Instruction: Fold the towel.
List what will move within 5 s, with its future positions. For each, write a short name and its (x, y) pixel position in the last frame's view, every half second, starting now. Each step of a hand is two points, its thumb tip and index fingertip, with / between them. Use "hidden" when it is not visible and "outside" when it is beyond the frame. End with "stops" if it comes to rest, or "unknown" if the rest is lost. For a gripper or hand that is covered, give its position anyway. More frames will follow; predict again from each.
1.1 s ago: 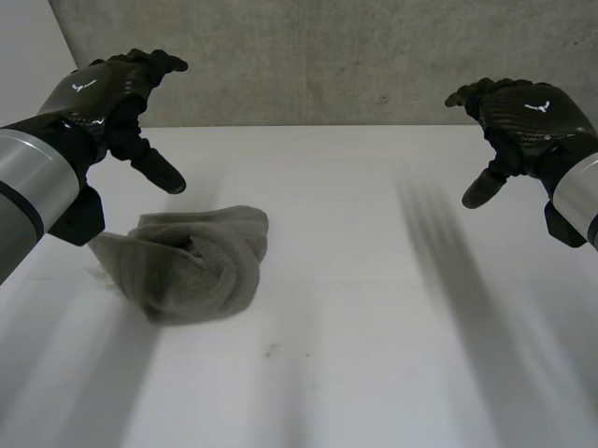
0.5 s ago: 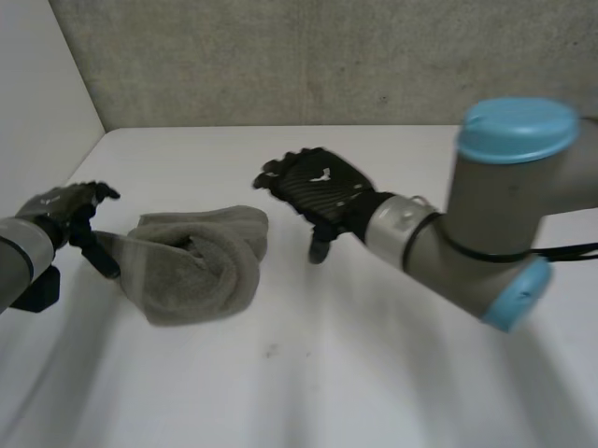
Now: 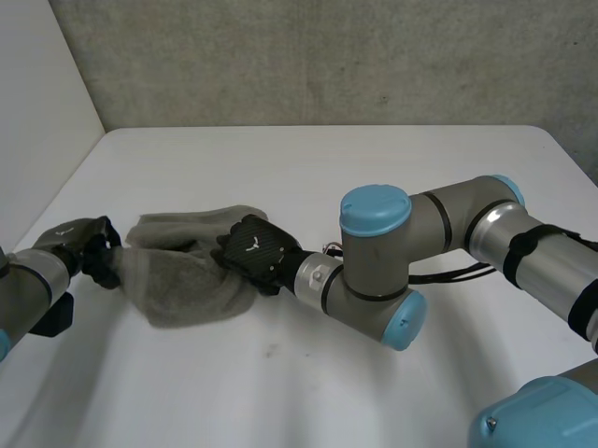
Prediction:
gray towel: (190, 266) (235, 283) (281, 299) (299, 308) (300, 311) (300, 313) (287, 231) (277, 123) (297, 172) (305, 207) (301, 199)
left robot hand: (115, 283)/(118, 253) (160, 278)/(166, 249) (204, 273)/(214, 245) (212, 283)/(223, 255) (195, 301)/(206, 274) (188, 309)/(199, 283) (158, 201)/(167, 178) (128, 81)/(133, 63) (147, 178)/(153, 161) (141, 200)/(149, 183) (136, 155)/(147, 138)
right robot hand: (264, 289)/(214, 255) (310, 337)/(251, 282) (355, 384)/(288, 308) (358, 369)/(293, 301) (335, 313)/(278, 270) (321, 278)/(277, 252) (312, 270)/(279, 252) outside (429, 201)/(414, 186) (432, 267)/(414, 235) (420, 285)/(396, 229)

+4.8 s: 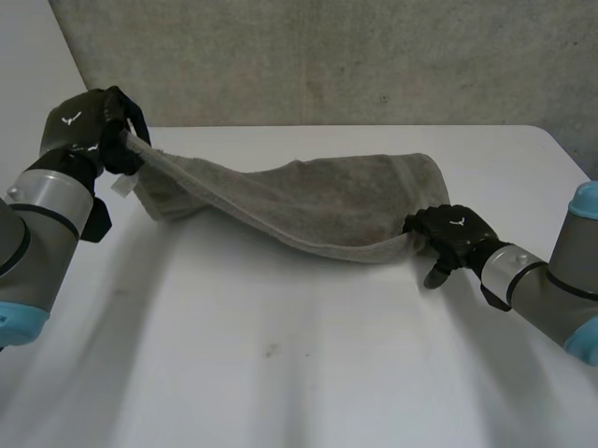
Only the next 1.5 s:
gray towel: (304, 201) (297, 196) (291, 192) (285, 188)
left robot hand: (136, 162)/(147, 146) (136, 143)/(147, 126) (136, 124)/(148, 107) (136, 105)/(149, 88)
right robot hand: (429, 284)/(405, 230) (406, 287)/(383, 227) (382, 291)/(361, 225) (359, 295)/(339, 223)

